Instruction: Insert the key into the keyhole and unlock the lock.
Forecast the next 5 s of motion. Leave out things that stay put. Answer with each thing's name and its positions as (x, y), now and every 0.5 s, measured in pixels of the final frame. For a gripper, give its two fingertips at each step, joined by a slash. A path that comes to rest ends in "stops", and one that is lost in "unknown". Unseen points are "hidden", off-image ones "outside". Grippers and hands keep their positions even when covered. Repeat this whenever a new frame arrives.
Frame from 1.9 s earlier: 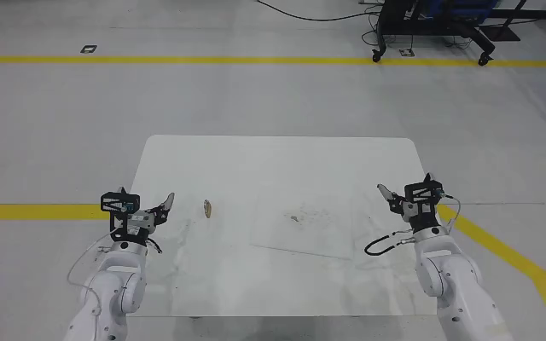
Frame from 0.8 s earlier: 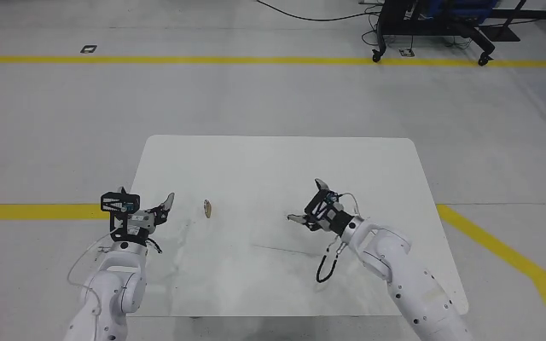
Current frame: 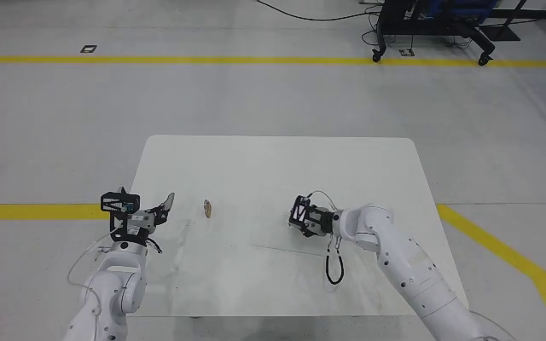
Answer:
small silver key: hidden hidden (295, 211) (295, 211) (295, 211) (295, 211) (294, 207) (292, 194) (279, 195) (265, 193) (258, 195)
clear plastic sheet: (303, 220) (303, 217) (302, 211) (309, 217) (316, 223) (321, 227) stops
robot's left gripper: (123, 189)/(178, 195) (123, 189)/(178, 195) (123, 189)/(178, 195) (187, 171)/(235, 201) (247, 172)/(277, 208) (235, 163)/(270, 194) (195, 161)/(242, 189) (190, 161)/(240, 188) (213, 170)/(226, 193) (239, 183)/(228, 203) (253, 196)/(251, 204)
robot's right gripper: (289, 225)/(294, 211) (292, 214)/(292, 214) (293, 209)/(293, 209) (293, 209)/(293, 209) (293, 209)/(293, 209) (293, 209)/(293, 209) (285, 206)/(285, 206) (291, 188)/(291, 188) (282, 190)/(283, 189) (266, 185)/(266, 185) (258, 188)/(258, 187)

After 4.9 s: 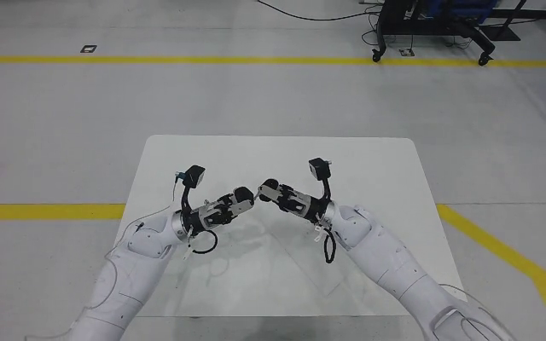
small silver key: (258, 194) (254, 196) (253, 196) (252, 195) (252, 196) (251, 200) (250, 205) (252, 209) (255, 215) (257, 215) (282, 201)
robot's left gripper: (252, 194)/(250, 205) (253, 197)/(252, 202) (250, 196)/(250, 196) (247, 194)/(247, 194) (250, 196)/(250, 197) (236, 186)/(236, 186) (241, 197)/(241, 197) (256, 215)/(256, 215) (256, 215)/(256, 216) (255, 214)/(255, 216) (242, 196)/(246, 222)
robot's right gripper: (260, 187)/(259, 187) (255, 189)/(255, 189) (254, 190)/(254, 190) (253, 192)/(253, 192) (252, 193)/(252, 193) (253, 199)/(253, 189) (256, 216)/(264, 192) (257, 226)/(260, 209) (256, 221)/(259, 211) (258, 217)/(258, 216) (291, 199)/(291, 199)

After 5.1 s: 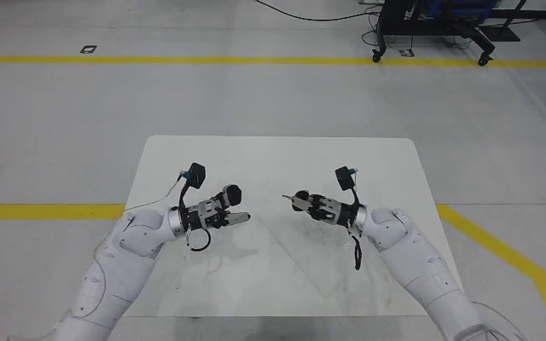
small silver key: (288, 197) (288, 197) (288, 197) (288, 197) (288, 197) (288, 197) (288, 195) (280, 187) (271, 193) (280, 196) (288, 199)
brass padlock: hidden (207, 209) (207, 209) (206, 209) (204, 211) (221, 206) (238, 206) (246, 206) (247, 201) (255, 193) (264, 185)
robot's left gripper: (241, 192)/(247, 219) (182, 198)/(223, 221) (199, 200)/(224, 212) (209, 202)/(210, 202) (204, 208)/(204, 209) (211, 200)/(212, 201) (241, 201)/(242, 201) (250, 194)/(250, 194) (253, 191)/(253, 191) (256, 181)/(256, 181) (270, 181)/(270, 181)
robot's right gripper: (291, 199)/(291, 199) (291, 199)/(291, 199) (291, 199)/(291, 199) (291, 199)/(291, 199) (291, 199)/(291, 199) (291, 199)/(291, 199) (291, 199)/(291, 199) (277, 192)/(277, 192) (274, 192)/(274, 191) (281, 190)/(281, 190) (291, 200)/(291, 199)

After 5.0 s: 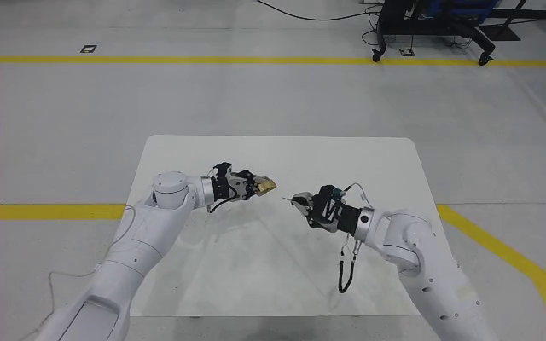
small silver key: (288, 199) (290, 197) (283, 203) (281, 202) (278, 199) (279, 200) (281, 204) (280, 210) stops
brass padlock: (264, 185) (266, 188) (269, 190) (270, 191) (271, 192) (274, 193) (273, 195) (274, 200) (274, 202) stops
robot's left gripper: (270, 181)/(270, 181) (271, 182)/(271, 181) (275, 187)/(275, 187) (276, 187)/(276, 186) (276, 188)/(276, 188) (277, 190)/(277, 189) (277, 189)/(277, 189) (280, 198)/(280, 197) (281, 201)/(281, 201) stops
robot's right gripper: (291, 200)/(291, 199) (292, 201)/(293, 200) (293, 199)/(293, 199) (284, 203)/(284, 202) (282, 200)/(282, 199) (279, 200)/(279, 199) (280, 200)/(280, 200) (279, 211)/(279, 210) stops

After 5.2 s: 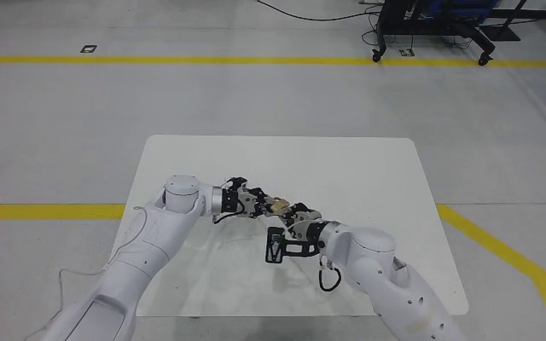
robot's right gripper: (278, 210)/(278, 209) (281, 216)/(281, 215) (277, 219)/(277, 218) (276, 217)/(276, 216) (278, 214)/(278, 214) (278, 212)/(278, 212) (277, 220)/(278, 203) stops

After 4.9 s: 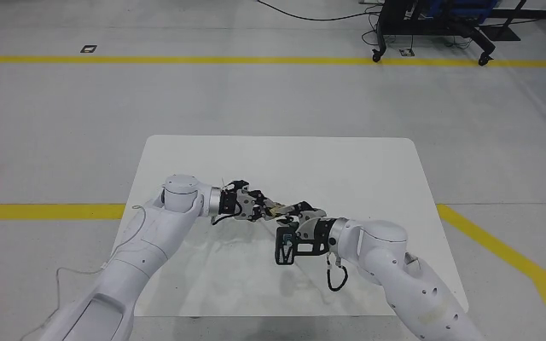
small silver key: (281, 216) (282, 215) (282, 214) (284, 215) (282, 216) (282, 216) (282, 216) (282, 217) (282, 218) (279, 209) (278, 192)
brass padlock: (276, 209) (276, 208) (276, 208) (276, 208) (275, 209) (274, 208) (273, 209) (275, 209) (274, 211) (272, 202) (270, 184)
robot's left gripper: (281, 207)/(281, 207) (281, 207)/(281, 206) (281, 206)/(281, 206) (280, 206)/(280, 206) (280, 207)/(280, 206) (279, 205)/(279, 204) (279, 206)/(279, 206) (280, 207)/(280, 207) (280, 209)/(281, 208) (279, 199)/(279, 199) (275, 179)/(275, 179)
robot's right gripper: (278, 221)/(280, 203) (280, 222)/(282, 204) (284, 224)/(286, 203) (289, 221)/(291, 209) (287, 217)/(287, 217) (287, 217)/(287, 216) (284, 218)/(284, 217) (285, 217)/(285, 217) (282, 217)/(282, 217) (279, 222)/(280, 204) (277, 239)/(284, 189)

